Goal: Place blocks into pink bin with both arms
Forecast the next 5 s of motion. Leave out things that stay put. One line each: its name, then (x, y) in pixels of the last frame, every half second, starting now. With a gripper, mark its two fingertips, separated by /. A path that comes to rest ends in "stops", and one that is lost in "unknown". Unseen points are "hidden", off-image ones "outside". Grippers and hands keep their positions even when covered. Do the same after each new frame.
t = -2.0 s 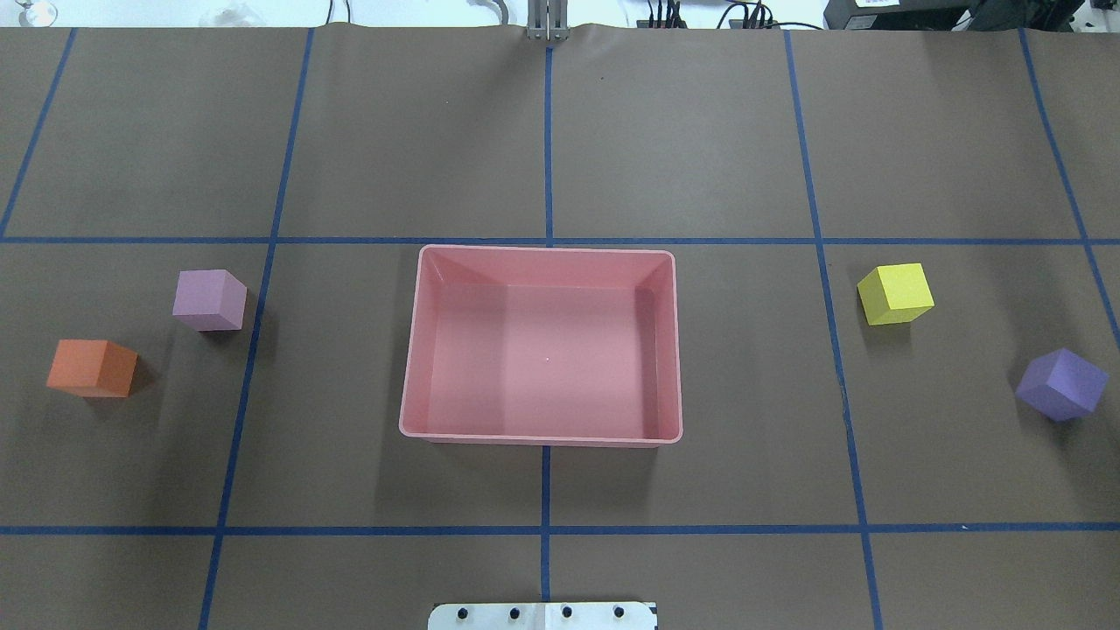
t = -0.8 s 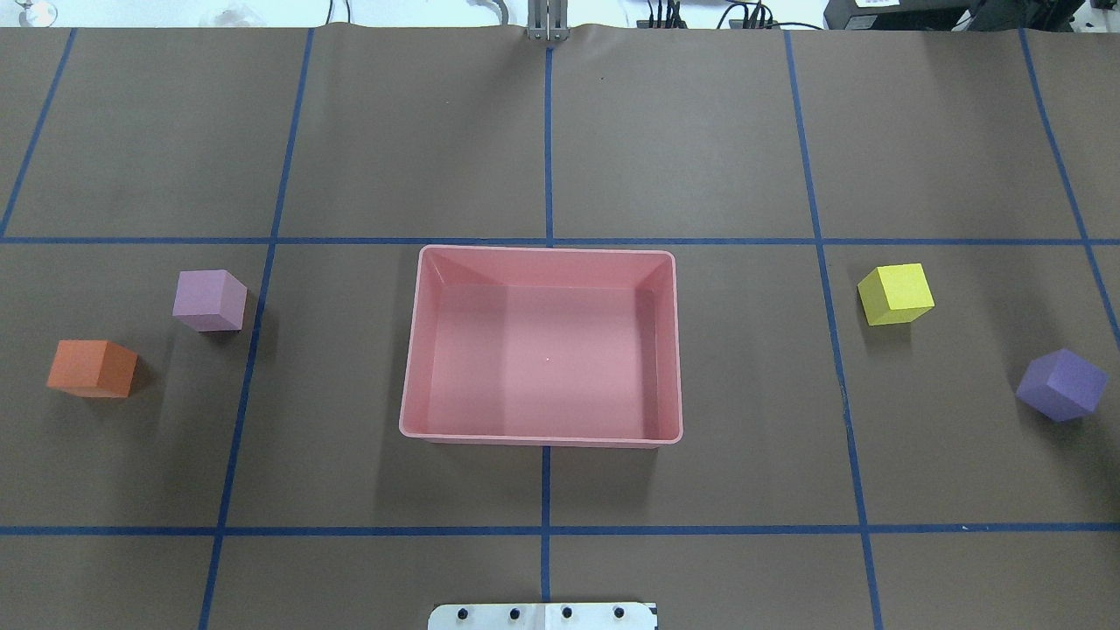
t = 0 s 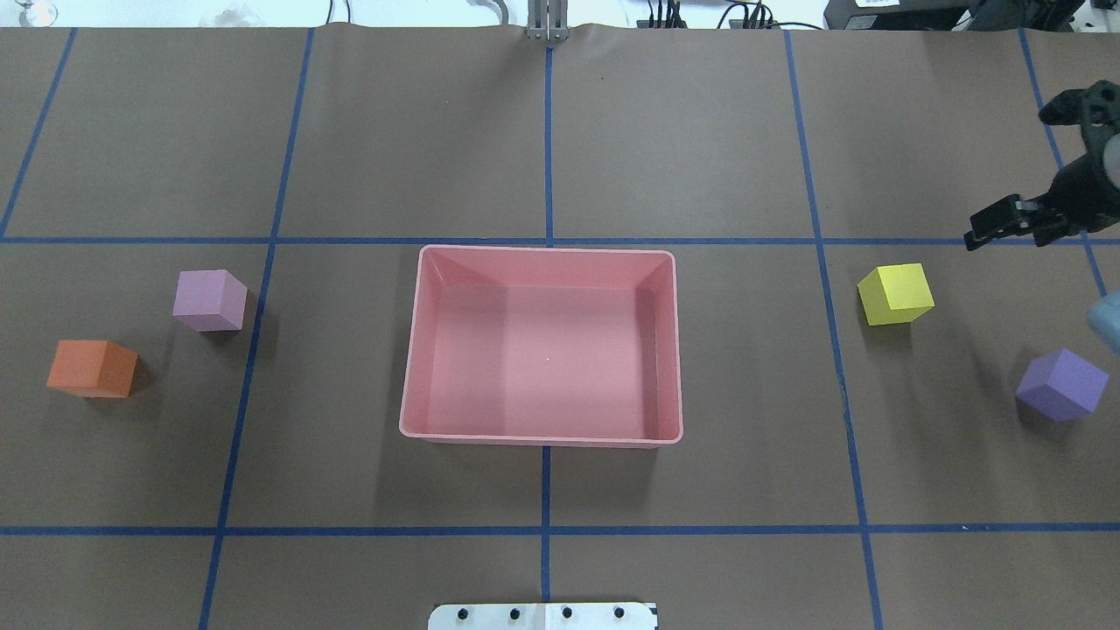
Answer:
yellow block: (896, 294) (896, 294) (896, 294) (888, 290) (838, 268) (721, 238) (649, 242) (619, 272) (590, 302) (579, 313) (579, 313)
robot's left gripper: outside outside outside outside outside outside outside outside outside/(10, 226) (89, 235)/(148, 236) (169, 271)/(229, 268)
robot's right gripper: (969, 244)/(1035, 240) (889, 281)/(953, 275) (878, 296)/(941, 288) (871, 302)/(928, 294) (824, 272)/(863, 268) (701, 229)/(742, 234) (615, 243)/(657, 253) (581, 272)/(643, 288) (602, 260)/(670, 274) (720, 198)/(788, 203) (837, 191)/(904, 181)

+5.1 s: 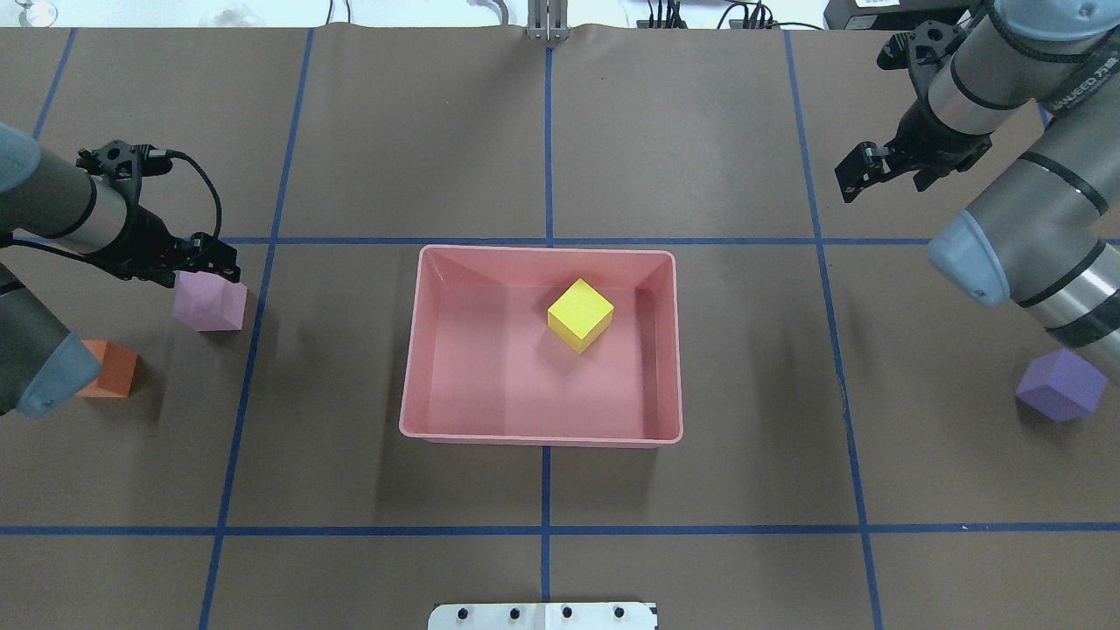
light pink block: (210, 299) (218, 301) (244, 294) (323, 291) (475, 334) (524, 360) stops
dark purple block: (1062, 385) (1062, 385) (1062, 385) (1062, 385) (1062, 385) (1062, 385) (1062, 385) (1062, 385) (1062, 385) (1058, 384) (1020, 362)
robot's left gripper: (176, 279)/(236, 276) (194, 296)/(252, 293) (217, 295)/(256, 293) (309, 276)/(352, 266) (456, 329)/(500, 316) (432, 308)/(504, 290) (241, 252)/(313, 257) (97, 215)/(163, 235) (78, 214)/(144, 236) stops
robot's right gripper: (848, 196)/(916, 185) (862, 203)/(929, 192) (883, 212)/(950, 199) (957, 233)/(1024, 217) (1020, 284)/(1090, 268) (1071, 318)/outside (1094, 323)/outside (1084, 328)/outside (1049, 346)/(1114, 378) (1038, 363)/(1104, 393) (1015, 360)/(1058, 379)

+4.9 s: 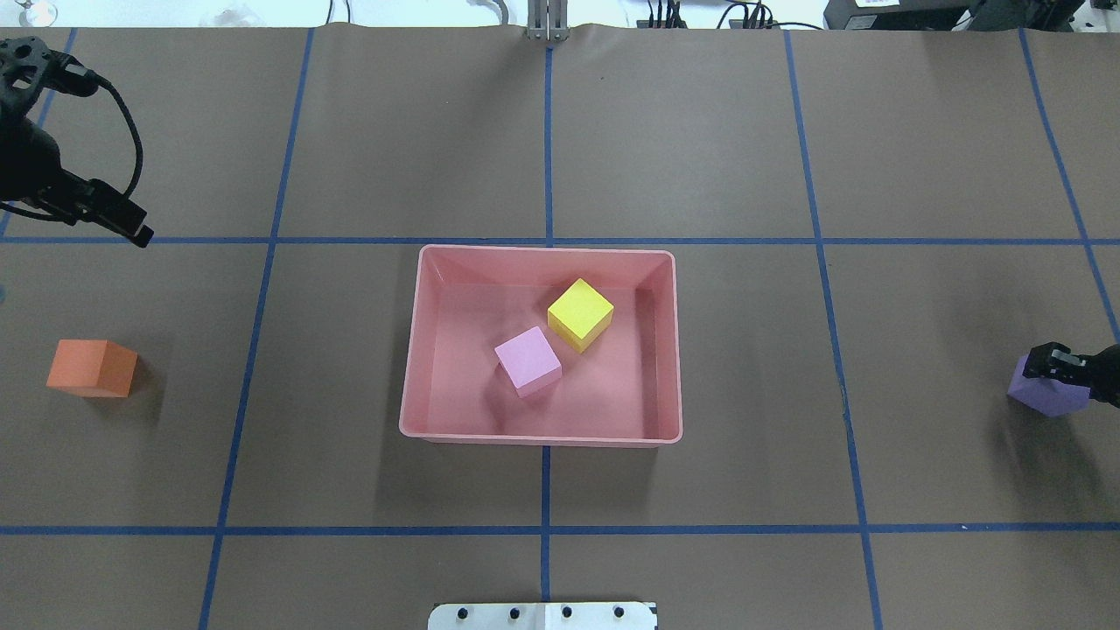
dark purple block: (1050, 382) (939, 310) (795, 247) (699, 269) (655, 350) (628, 399) stops
robot's left gripper: (79, 218)/(146, 239) (81, 220)/(148, 240) (83, 222)/(149, 241) (84, 222)/(150, 242) (79, 226)/(144, 245) (21, 251)/(88, 271) outside/(30, 292) outside/(40, 317) (21, 347)/(93, 346) (41, 362)/(112, 366) (56, 361)/(118, 370)
robot's right gripper: (1030, 367)/(1076, 387) (934, 308)/(973, 326) (777, 212)/(818, 234) (621, 242)/(668, 265) (592, 308)/(660, 334) (616, 288)/(693, 308) (715, 202)/(796, 210) (832, 162)/(914, 158) (908, 162)/(990, 151) stops

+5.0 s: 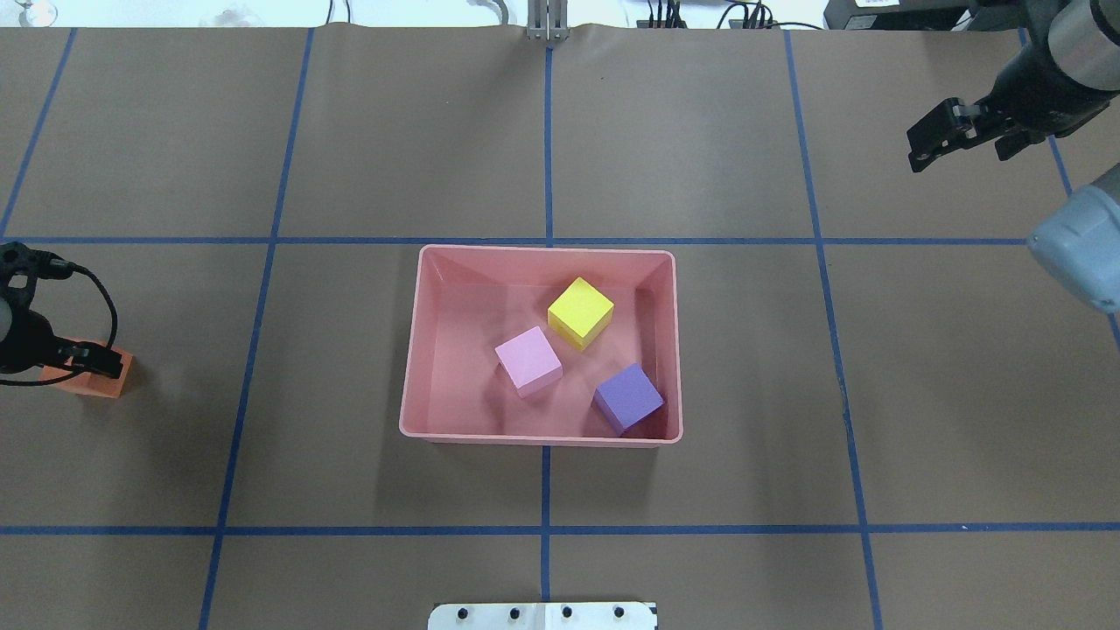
orange block: (89, 369) (103, 365) (155, 346) (298, 297) (435, 341) (460, 360) (469, 383) stops
robot's left gripper: (56, 361)/(118, 370) (89, 363)/(131, 370) (142, 340)/(184, 344) (287, 295)/(337, 290) (420, 336)/(469, 331) (428, 352)/(496, 346) (382, 343)/(454, 340) (215, 296)/(287, 310) (21, 217)/(90, 244) outside outside
robot's right gripper: (916, 164)/(997, 152) (916, 164)/(997, 152) (927, 175)/(1008, 164) (958, 194)/(1037, 177) (983, 198)/(1062, 180) (987, 200)/(1066, 182) (1021, 197)/(1099, 177) outside outside outside outside

